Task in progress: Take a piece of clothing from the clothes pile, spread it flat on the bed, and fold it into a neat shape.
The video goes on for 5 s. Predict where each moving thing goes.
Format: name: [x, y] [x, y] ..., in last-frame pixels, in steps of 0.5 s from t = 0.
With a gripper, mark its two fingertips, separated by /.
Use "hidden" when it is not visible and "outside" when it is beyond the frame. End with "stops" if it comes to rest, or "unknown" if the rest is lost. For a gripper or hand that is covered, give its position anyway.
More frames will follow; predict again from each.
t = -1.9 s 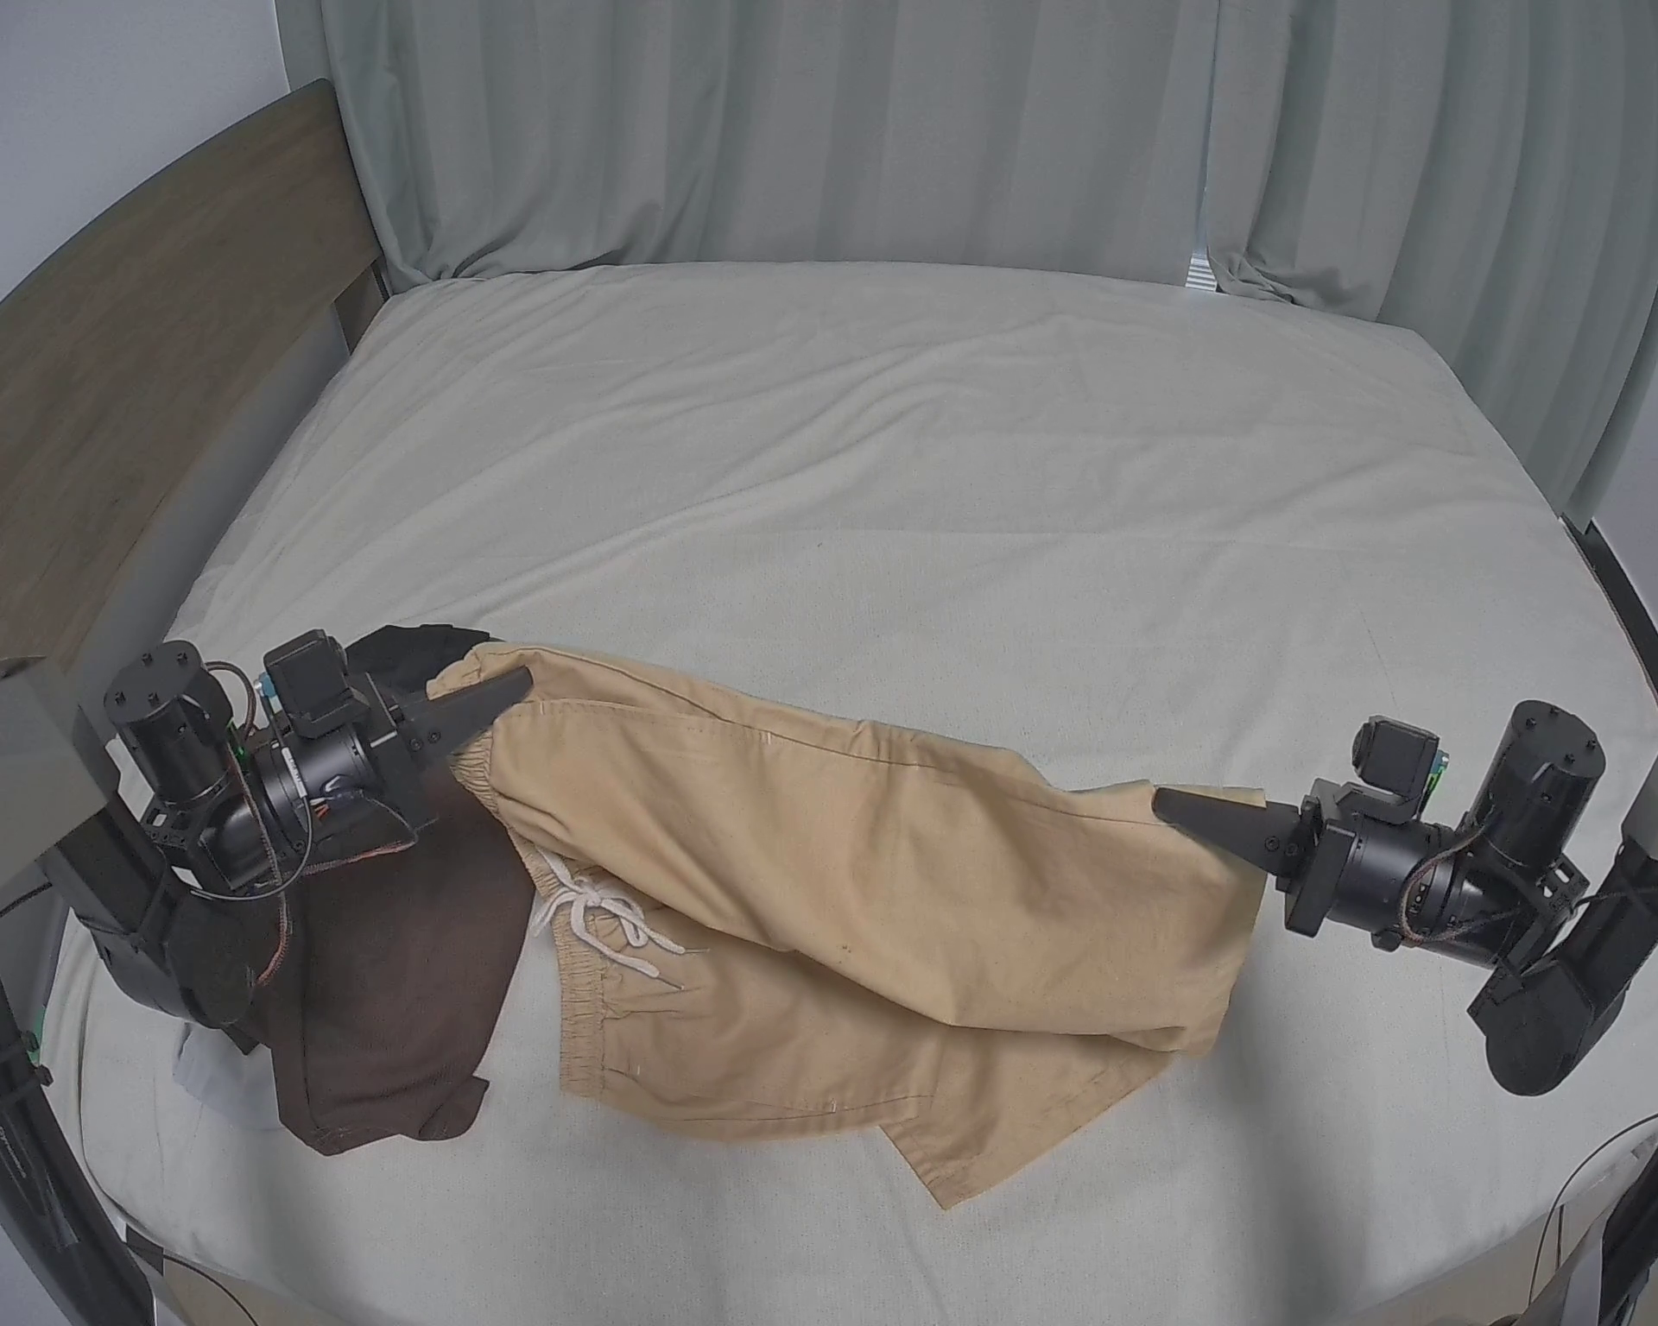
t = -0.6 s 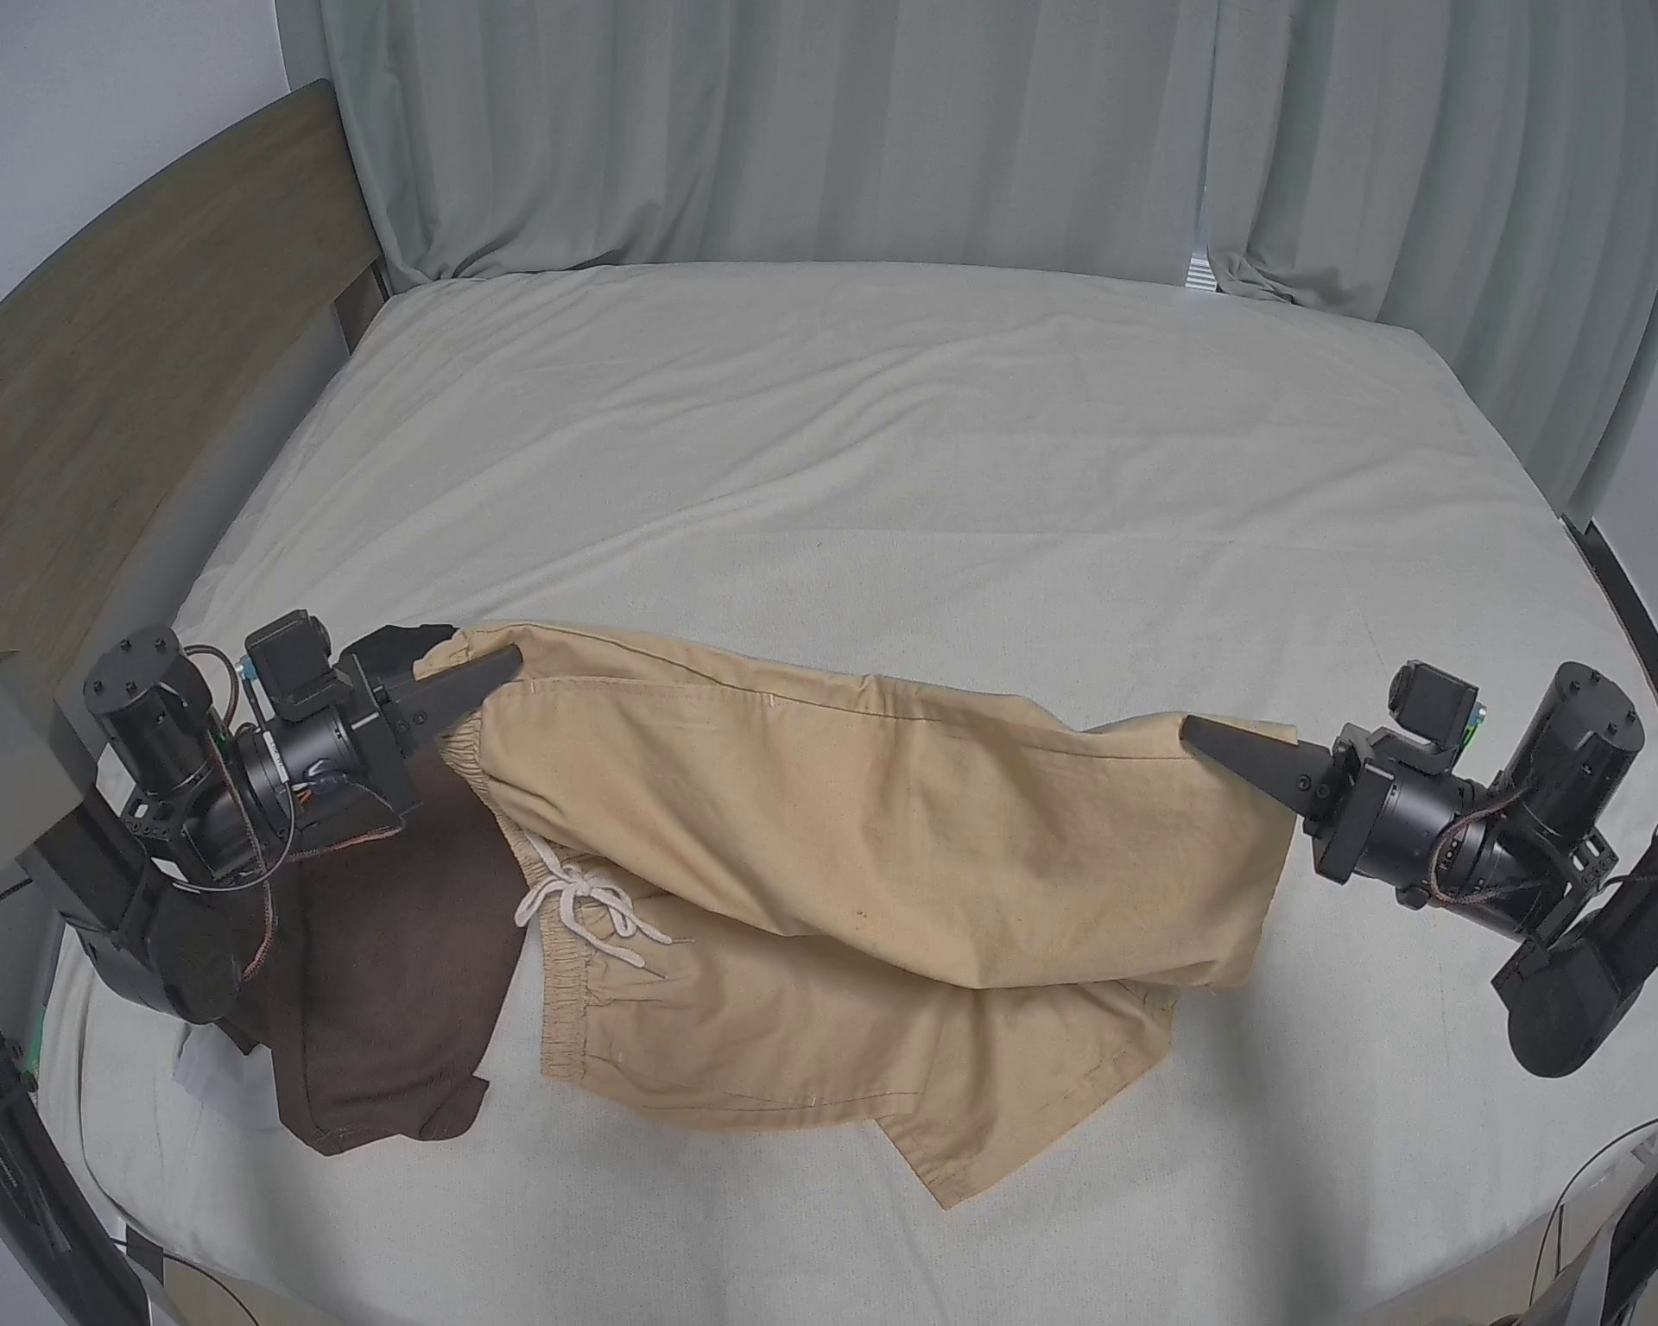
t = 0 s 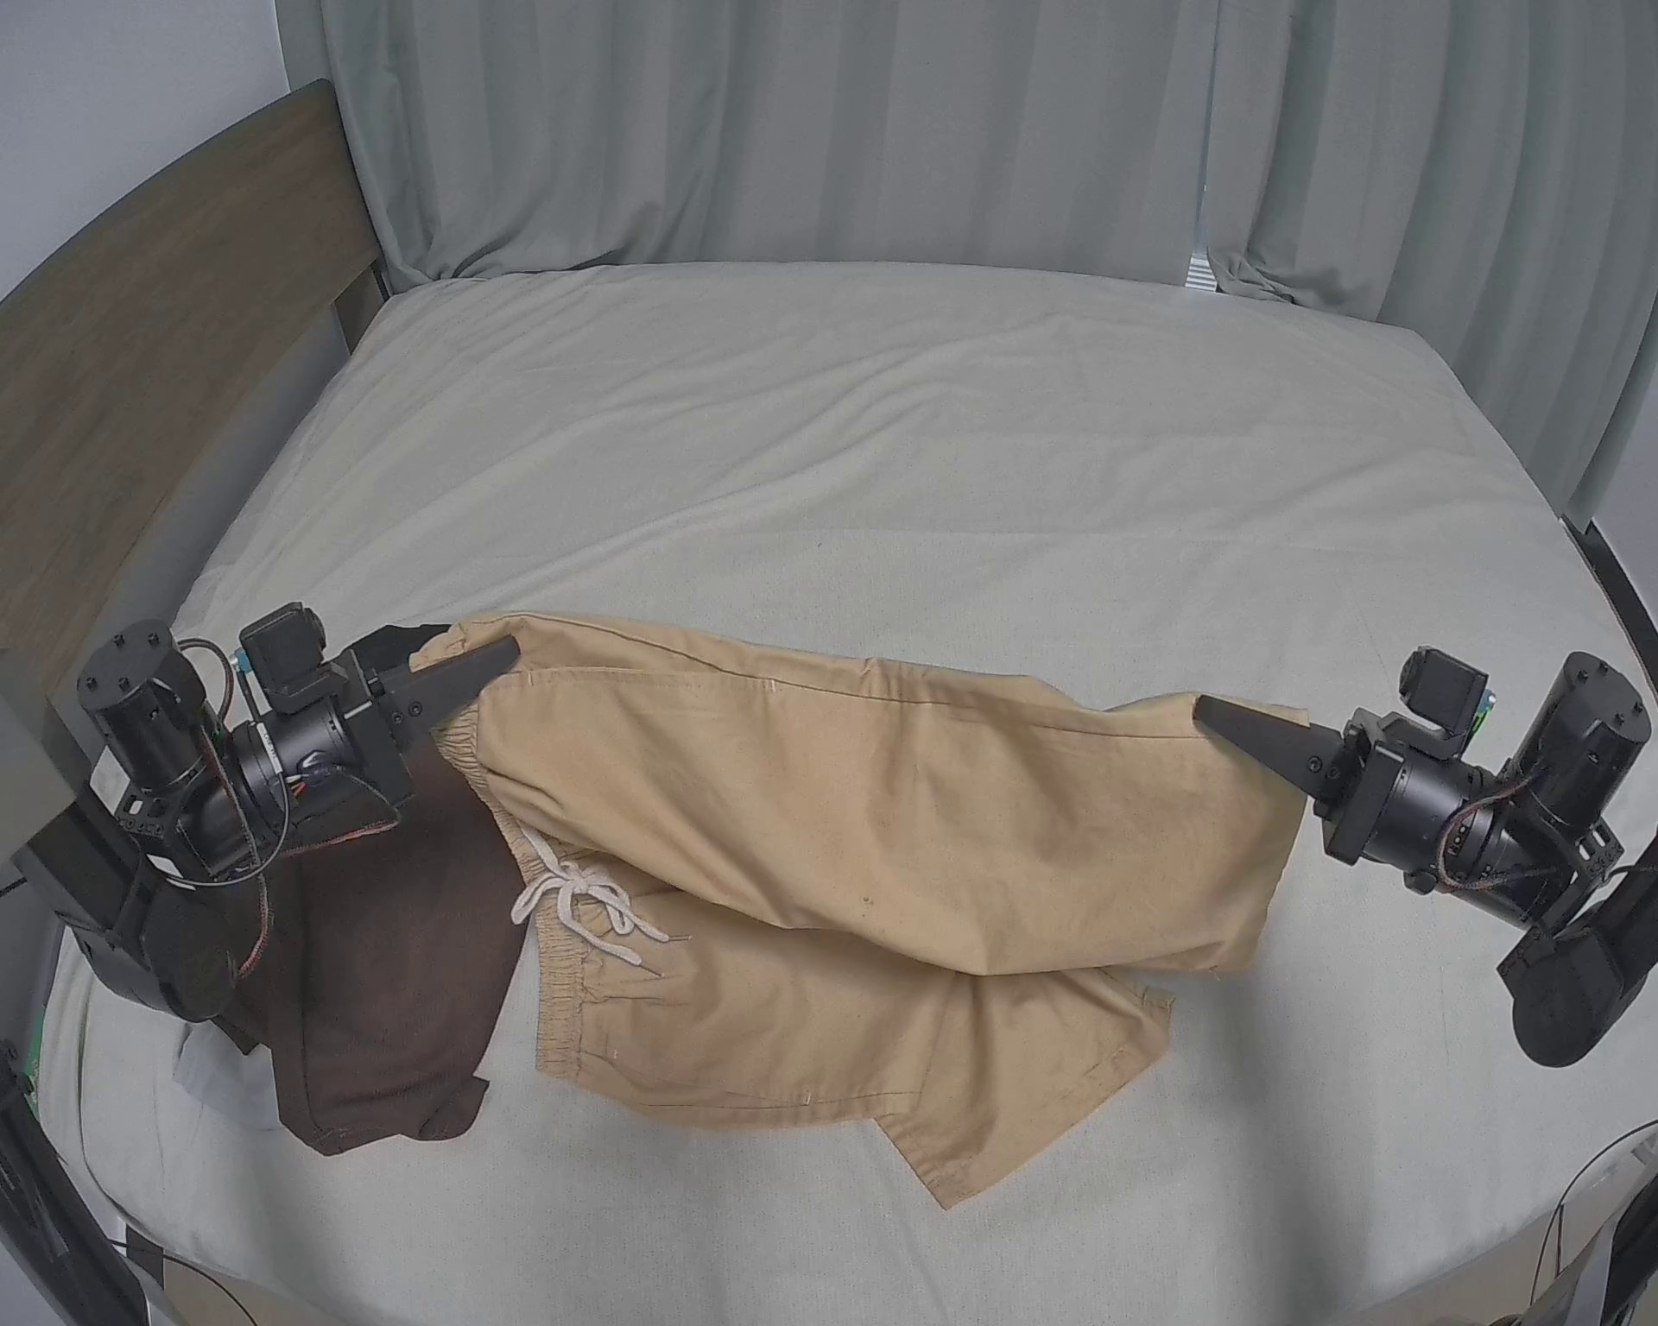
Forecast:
tan drawstring shorts: [850, 873] [858, 855] [863, 844] [865, 837] [865, 839] [865, 839] [864, 837] [863, 834] [856, 826] stops
robot's left gripper: [503, 641]/[506, 643] [504, 642]/[507, 644] [505, 643]/[508, 646] [504, 644]/[507, 647] [502, 645]/[505, 648] [497, 643]/[500, 645] [496, 643]/[499, 646] [497, 647]/[500, 649] [517, 630]/[520, 630] [528, 600]/[531, 599] [542, 588]/[545, 587]
robot's right gripper: [1206, 699]/[1207, 698] [1232, 655]/[1233, 655] [1251, 634]/[1252, 633] [1268, 621]/[1270, 621] [1268, 625]/[1270, 625] [1270, 624]/[1272, 624] [1271, 620]/[1273, 620] [1264, 608]/[1266, 608] [1231, 597]/[1233, 598] [1208, 582]/[1210, 583] [1188, 561]/[1189, 562]

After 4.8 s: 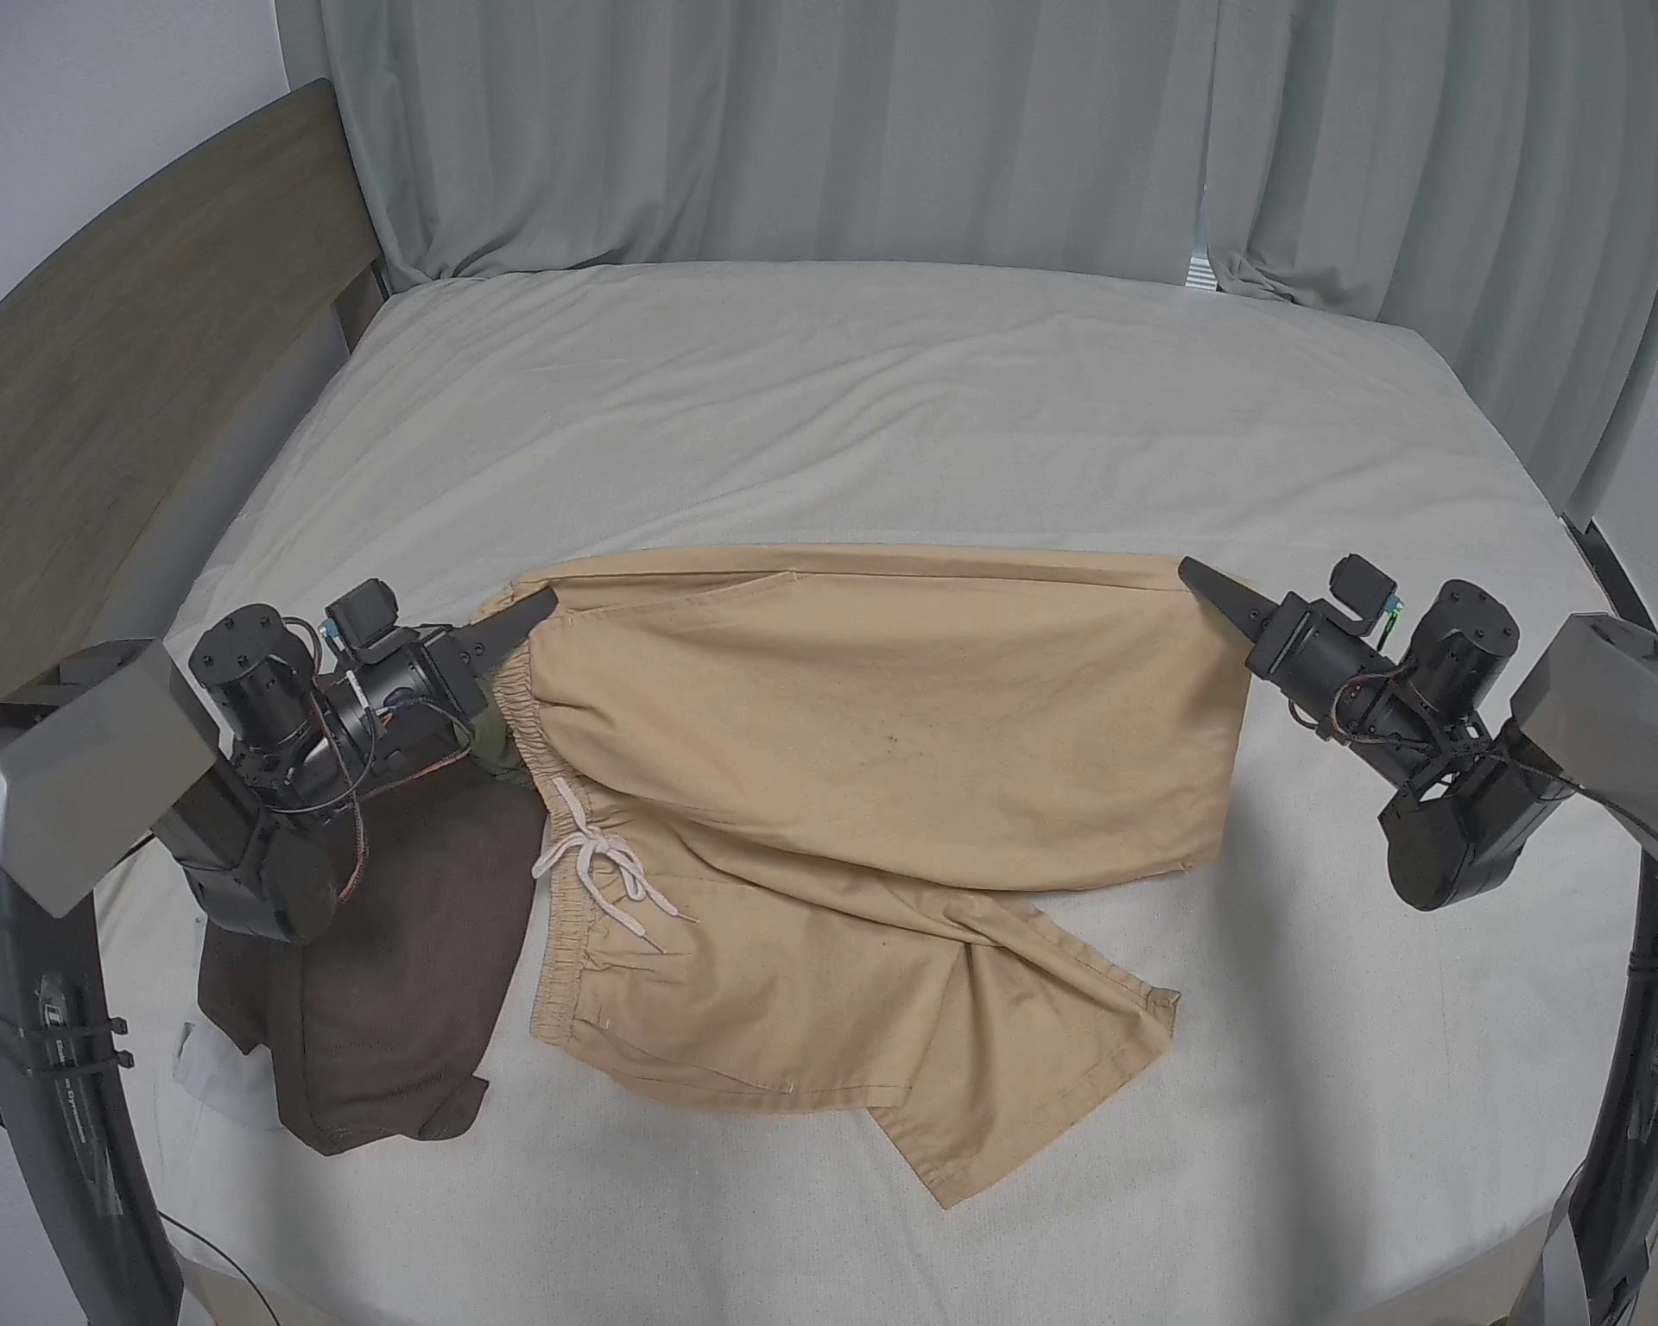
tan drawstring shorts: [850, 816] [850, 822] [850, 828] [849, 837] [847, 860] stops
robot's left gripper: [538, 595]/[540, 595] [552, 588]/[555, 587] [567, 590]/[569, 589] [579, 602]/[582, 601] [577, 622]/[608, 597] [546, 639]/[577, 605] [501, 678]/[536, 645] [469, 731]/[507, 744] [483, 797]/[531, 840] [506, 832]/[552, 875] [507, 837]/[552, 879]
robot's right gripper: [1195, 560]/[1197, 561] [1183, 572]/[1185, 573] [1172, 581]/[1174, 582] [1159, 582]/[1161, 583] [1142, 571]/[1183, 590] [1135, 601]/[1183, 619] [1138, 660]/[1192, 669] [1150, 771]/[1206, 767] [1154, 809]/[1210, 803] [1150, 878]/[1210, 875] [1146, 953]/[1217, 964]

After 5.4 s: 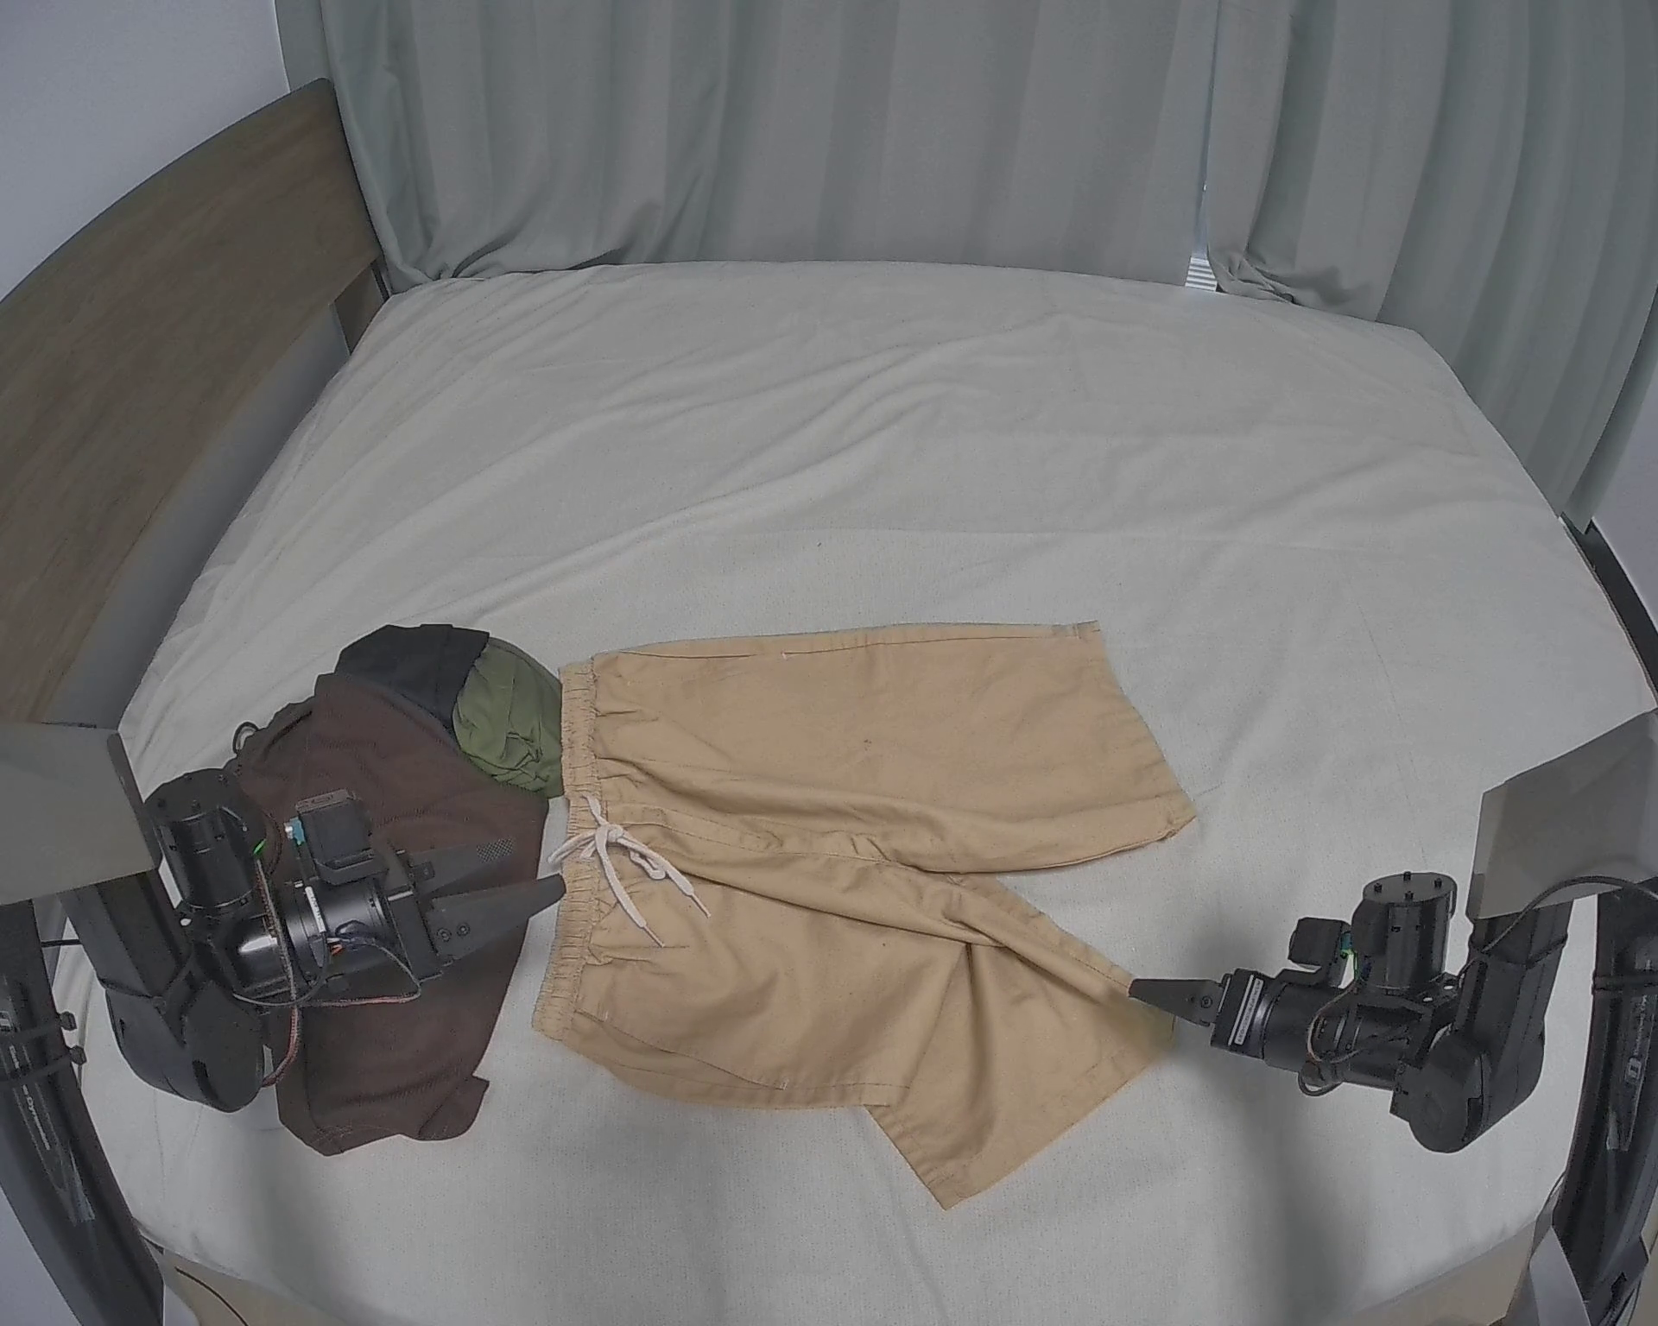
robot's left gripper: [509, 840]/[554, 882] [510, 842]/[555, 884] [511, 844]/[555, 886] [513, 845]/[557, 888] [514, 847]/[557, 890] [515, 848]/[559, 891] [513, 846]/[557, 893] [519, 873]/[562, 917] [520, 906]/[563, 941] [527, 960]/[569, 985] [541, 1000]/[583, 1019]
robot's right gripper: [1137, 980]/[1206, 1002] [1124, 985]/[1185, 1017] [1152, 991]/[1156, 993] [1178, 894]/[1181, 896] [1168, 839]/[1171, 841] [1167, 831]/[1175, 836] [1164, 805]/[1229, 836] [1147, 890]/[1217, 902] stops

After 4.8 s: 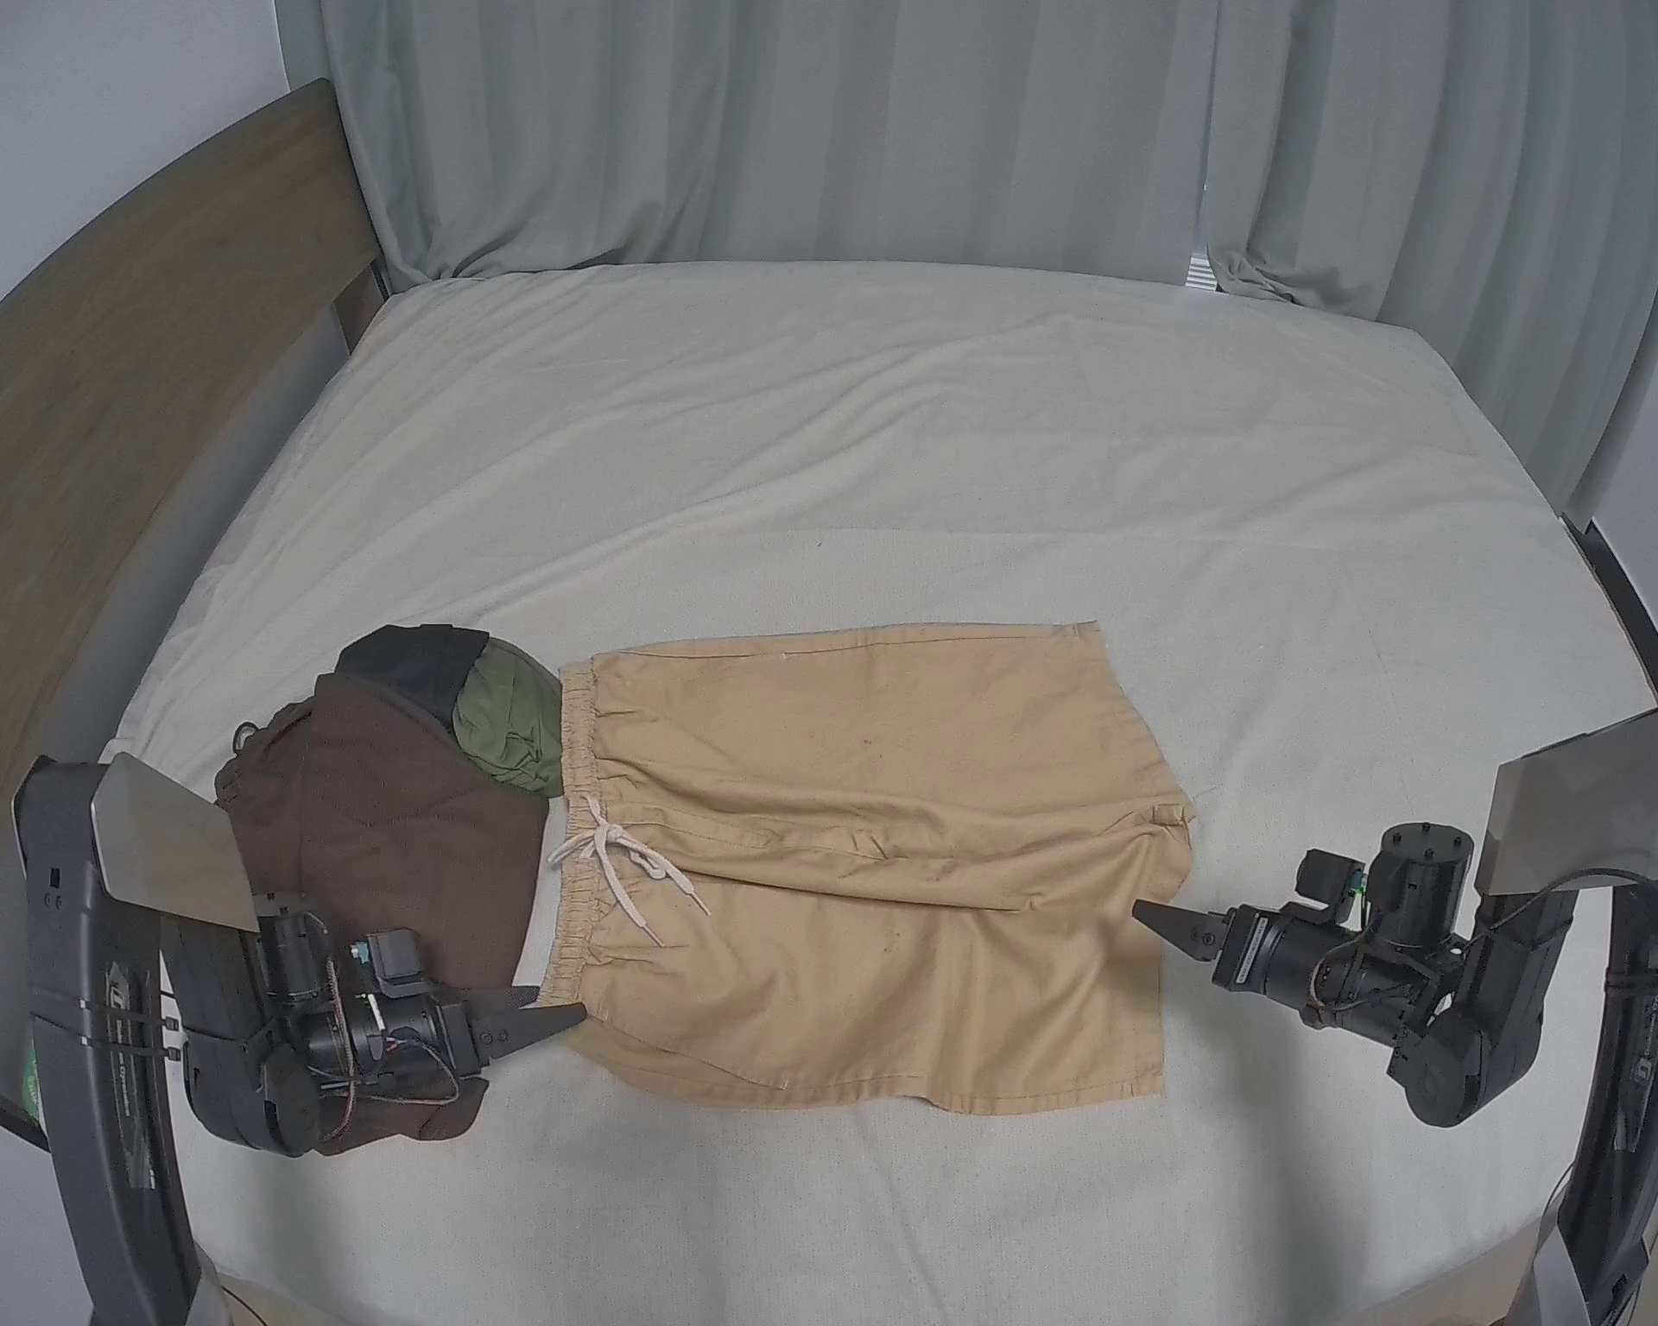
tan drawstring shorts: [865, 865] [865, 865] [865, 865] [865, 865] [865, 865] [865, 865] [865, 865] [868, 866] [872, 876] [873, 896] [872, 912]
robot's left gripper: [535, 987]/[577, 1008] [546, 998]/[590, 1017] [568, 1004]/[574, 1006] [565, 988]/[568, 990] [564, 985]/[567, 986] [565, 989]/[568, 991] [566, 990]/[569, 992] [565, 990]/[569, 991] [565, 1020]/[568, 1022] [546, 1047]/[549, 1049] [541, 1082]/[544, 1084]
robot's right gripper: [1141, 901]/[1212, 911] [1141, 900]/[1212, 911] [1142, 905]/[1213, 916] [1137, 986]/[1206, 979] [1107, 1057]/[1180, 1045] [1085, 1078]/[1158, 1064] [1081, 1072]/[1141, 1065] [1119, 1062]/[1123, 1061] [1145, 1089]/[1149, 1088] [1154, 1129]/[1159, 1128] [1165, 1124]/[1170, 1122]

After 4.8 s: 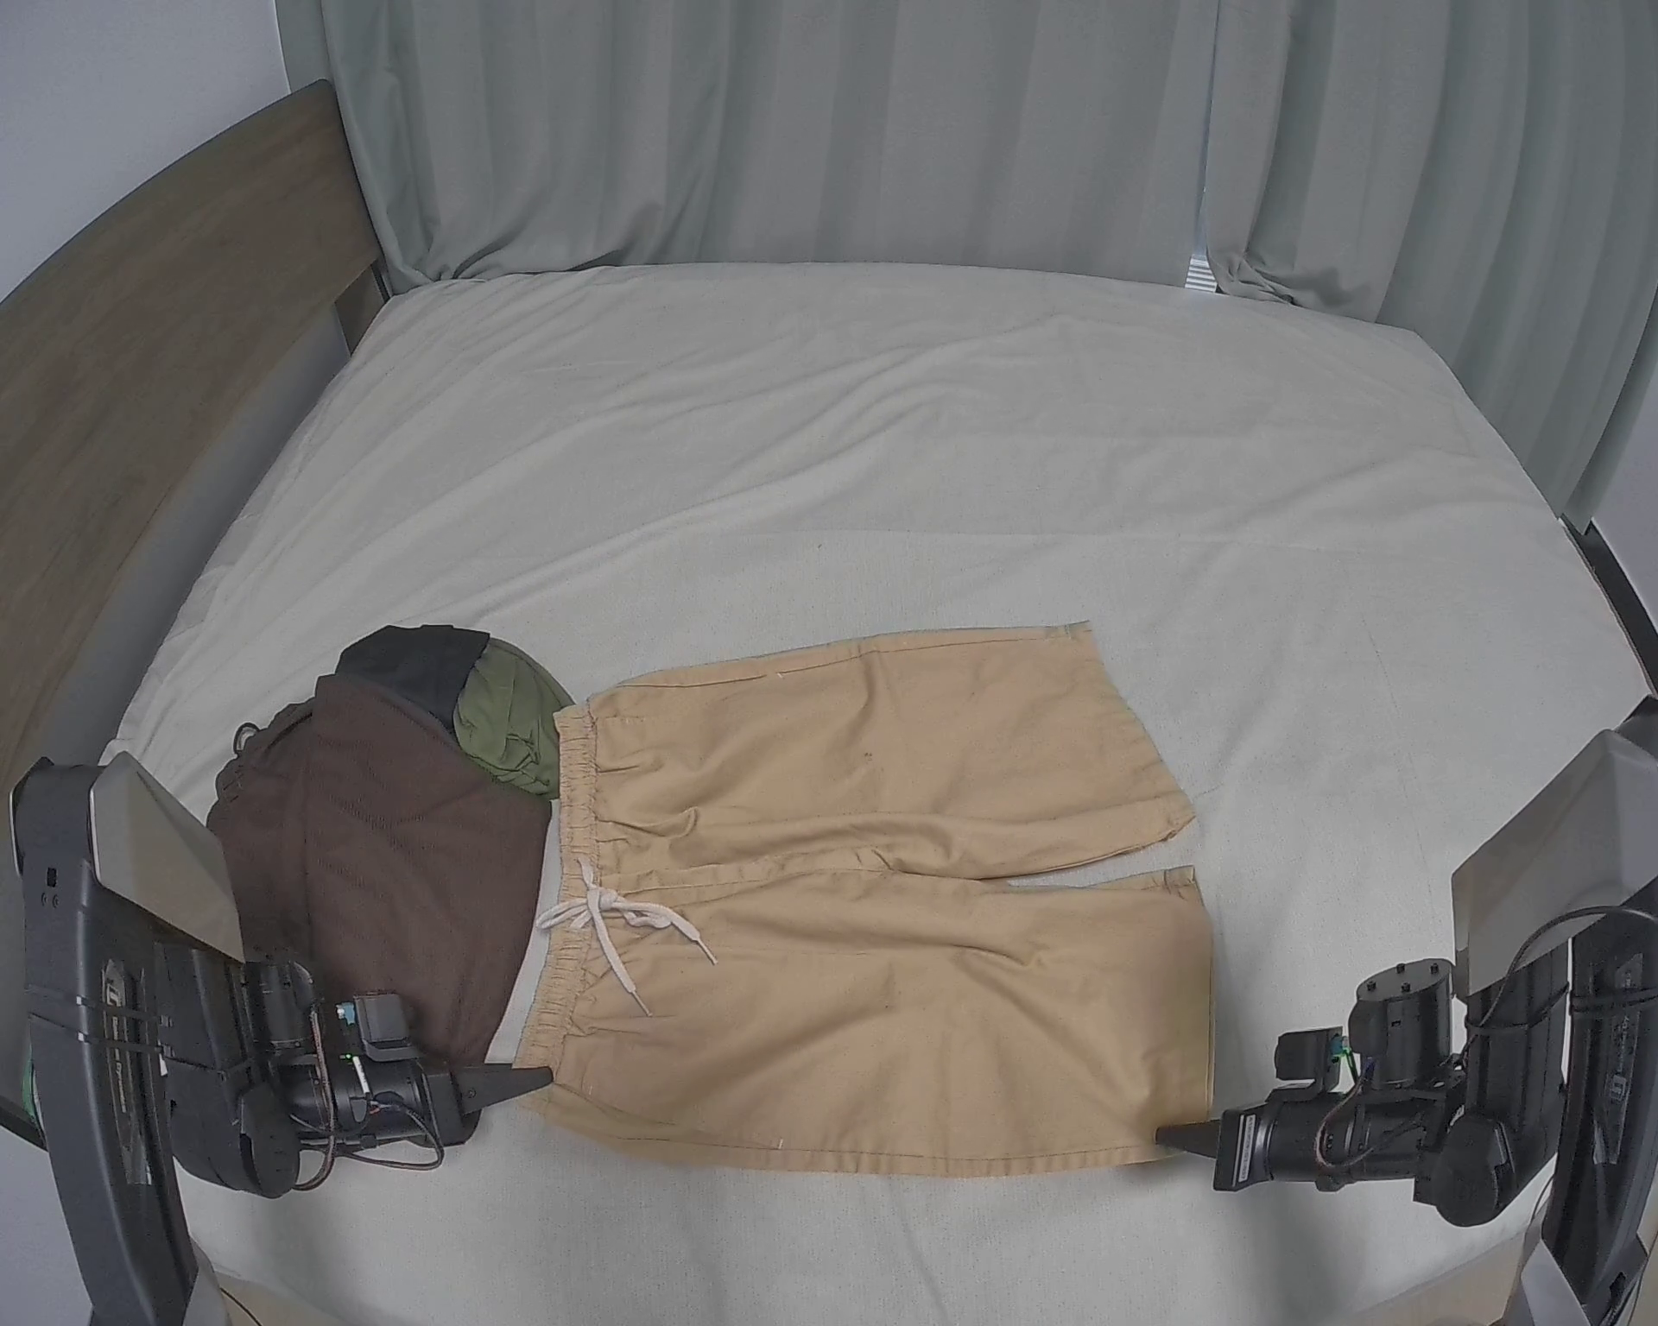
tan drawstring shorts: [873, 906] [869, 919] [866, 935] [864, 938] [860, 919] [855, 896] [853, 873] [856, 848] [861, 826] [866, 811] [868, 799]
robot's left gripper: [543, 1071]/[546, 1073] [536, 1094]/[539, 1096] [530, 1113]/[533, 1115] [523, 1138]/[526, 1141] [528, 1072]/[530, 1074] [538, 996]/[541, 998] [539, 975]/[541, 977] [526, 948]/[529, 949] [512, 921]/[514, 922] [500, 900]/[502, 901] [488, 869]/[490, 869]
robot's right gripper: [1162, 1129]/[1167, 1128] [1168, 1114]/[1173, 1113] [1185, 1148]/[1190, 1147] [1185, 1122]/[1190, 1120] [1194, 1019]/[1199, 1018] [1196, 941]/[1200, 941] [1200, 867]/[1204, 868] [1206, 781]/[1210, 782] [1202, 729]/[1206, 730] [1176, 659]/[1180, 661] [1145, 606]/[1149, 608]

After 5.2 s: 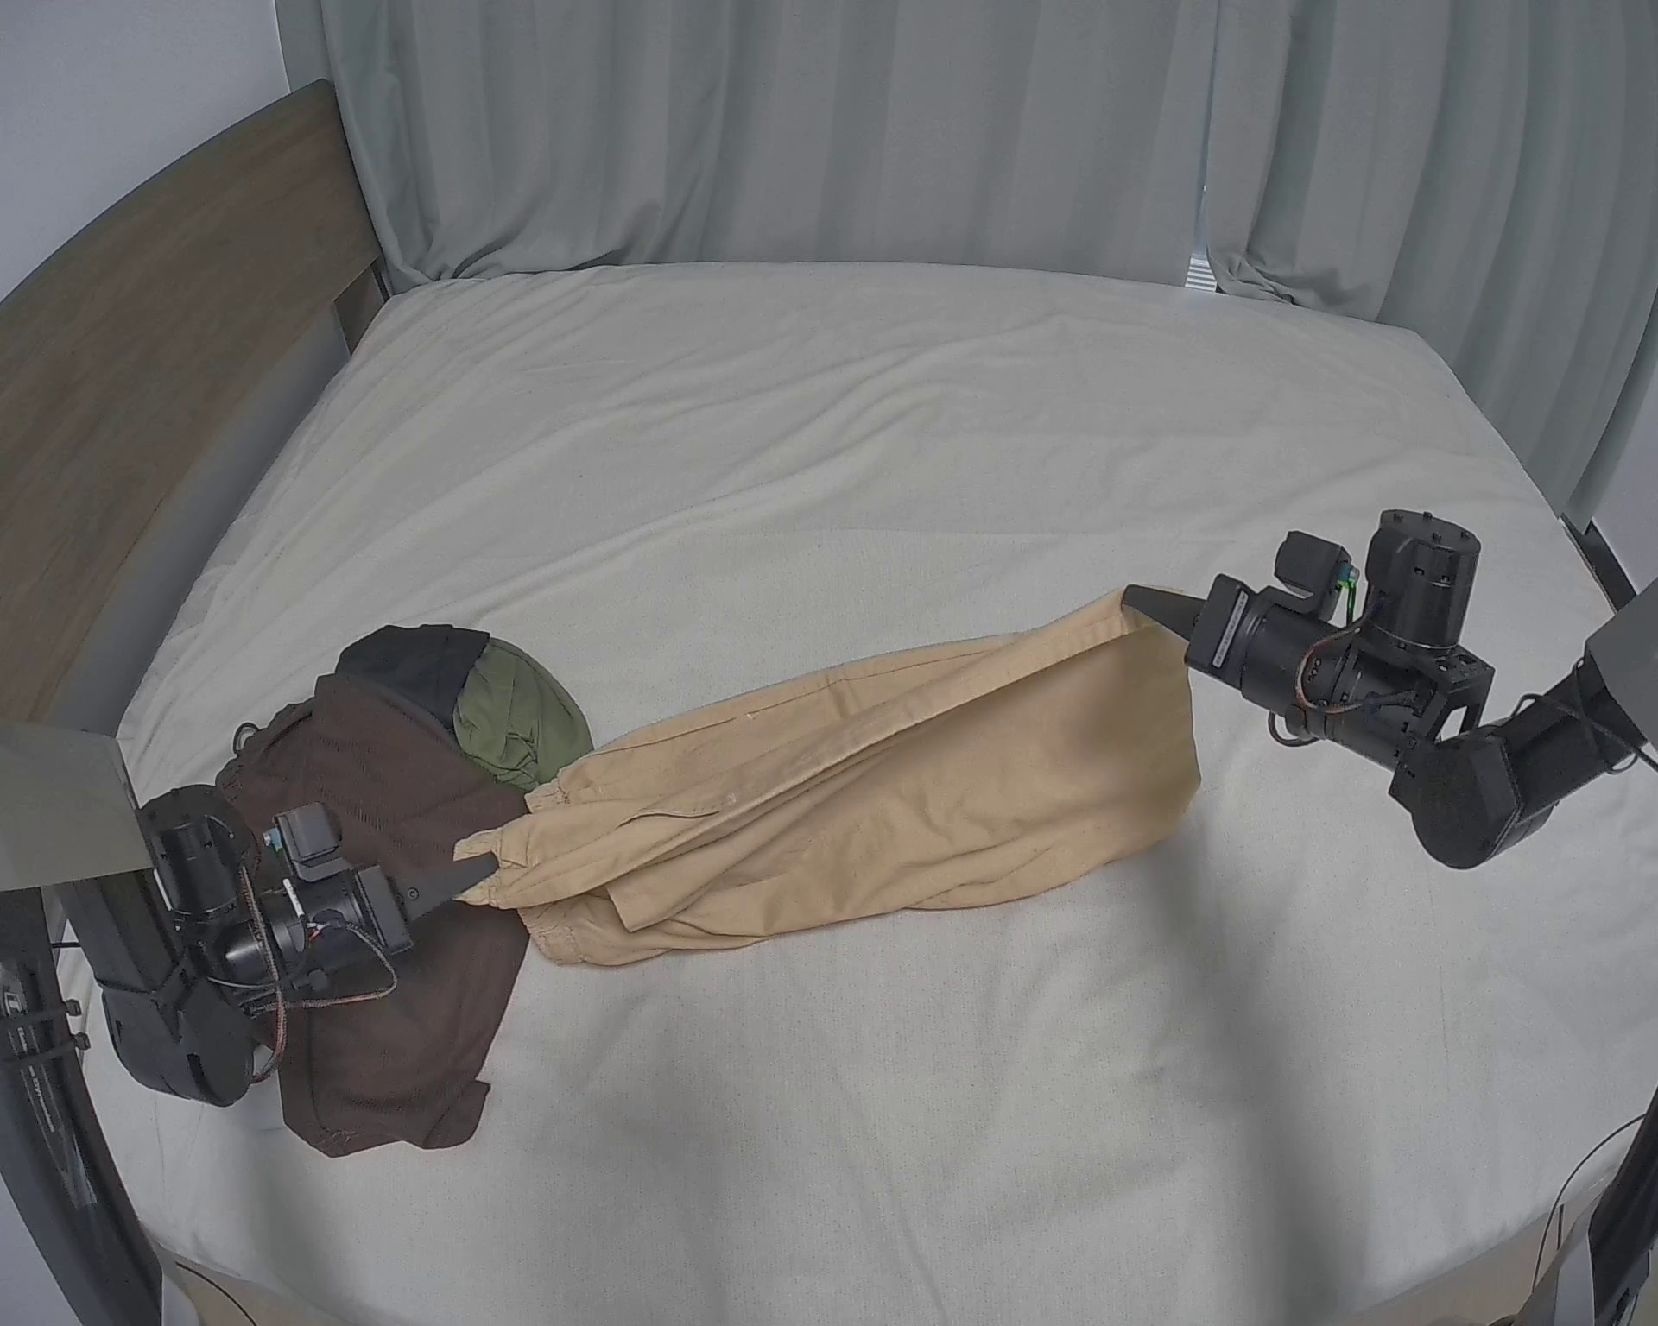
robot's left gripper: [485, 860]/[488, 860] [489, 856]/[492, 855] [512, 826]/[514, 825] [521, 812]/[525, 811] [518, 808]/[521, 806] [499, 806]/[544, 779] [494, 805]/[540, 776] [496, 808]/[550, 793] [506, 804]/[574, 821] [499, 793]/[575, 840] [495, 791]/[571, 838]
robot's right gripper: [1133, 589]/[1137, 591] [1123, 569]/[1128, 571] [1139, 564]/[1143, 567] [1122, 559]/[1127, 561] [1099, 562]/[1103, 564] [1076, 556]/[1105, 571] [1062, 578]/[1126, 617] [1055, 660]/[1111, 704] [1049, 721]/[1094, 758] [1012, 782]/[1062, 814] [977, 840]/[1032, 867]

